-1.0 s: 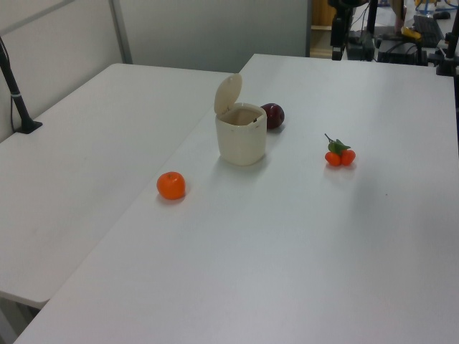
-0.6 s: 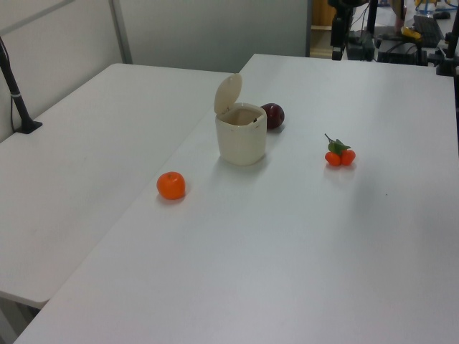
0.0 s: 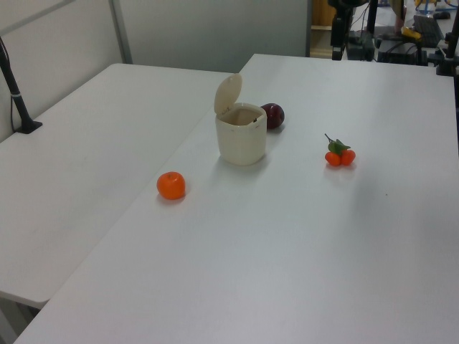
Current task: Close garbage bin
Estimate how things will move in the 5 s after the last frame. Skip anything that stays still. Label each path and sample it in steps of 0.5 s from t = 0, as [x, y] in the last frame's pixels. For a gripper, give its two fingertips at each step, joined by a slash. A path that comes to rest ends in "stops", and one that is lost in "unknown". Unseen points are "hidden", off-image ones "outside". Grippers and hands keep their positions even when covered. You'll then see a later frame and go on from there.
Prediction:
cream garbage bin lid: [228, 94] [228, 94] [228, 94] [228, 94] [228, 94] [228, 94] [228, 94] [228, 94] [230, 95] [235, 102] [238, 110]
gripper: [343, 44]/[336, 60] [342, 48]/[337, 61] [339, 58]/[339, 58] [318, 58]/[318, 58] [279, 66]/[279, 66] [248, 63]/[248, 63] [230, 69]/[230, 69] [227, 70]/[227, 70] [233, 78]/[233, 78] [244, 91]/[243, 91] [250, 104]/[250, 105]

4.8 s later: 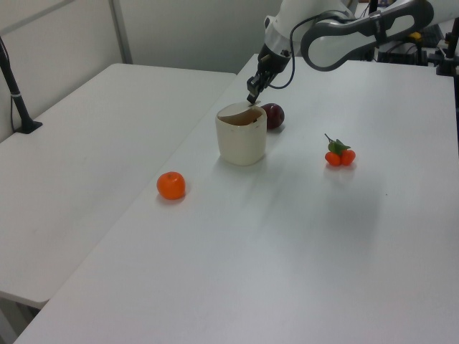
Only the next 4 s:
gripper: [250, 100]/[250, 101] [250, 109]/[250, 109] [251, 114]/[251, 115] [251, 115]/[251, 115] [251, 114]/[251, 114] [277, 90]/[277, 91] [324, 73]/[324, 74] [339, 64]/[338, 67] [344, 54]/[335, 70]

